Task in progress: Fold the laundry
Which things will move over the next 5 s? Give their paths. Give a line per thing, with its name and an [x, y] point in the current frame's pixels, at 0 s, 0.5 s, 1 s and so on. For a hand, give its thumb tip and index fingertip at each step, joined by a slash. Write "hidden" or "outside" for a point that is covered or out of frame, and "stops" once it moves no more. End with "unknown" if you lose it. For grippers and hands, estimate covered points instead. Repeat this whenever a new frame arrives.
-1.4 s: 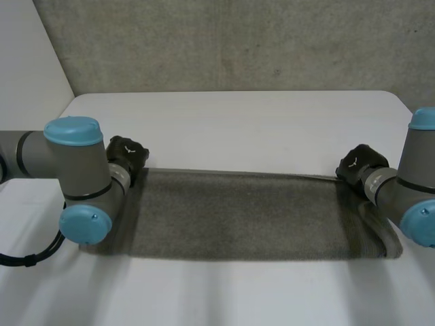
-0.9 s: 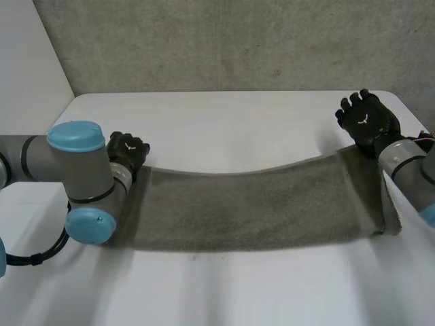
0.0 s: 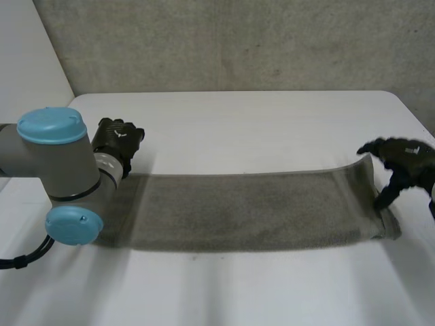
gray towel: [248, 210] [244, 209] [254, 212] [254, 219] [238, 221] [239, 221] [236, 224] [233, 226] [227, 226] [213, 227] [207, 230]
left hand: [127, 174]/[142, 134] [126, 165]/[139, 123] [122, 153]/[134, 108] [119, 138]/[129, 86] [157, 166]/[171, 107] [188, 229]/[202, 170] [174, 248]/[183, 186] [156, 244]/[164, 180] [144, 232]/[154, 166] [130, 213]/[135, 145] [146, 229]/[151, 161]
right hand: [378, 206]/[359, 151] [388, 214]/[374, 177] [382, 189]/[371, 160] [266, 196]/[252, 182] [229, 246]/[207, 211] [303, 263]/[278, 212] [325, 260]/[302, 215] [320, 260]/[300, 217] [271, 272]/[255, 238] [190, 264]/[174, 253] [191, 256]/[172, 231]

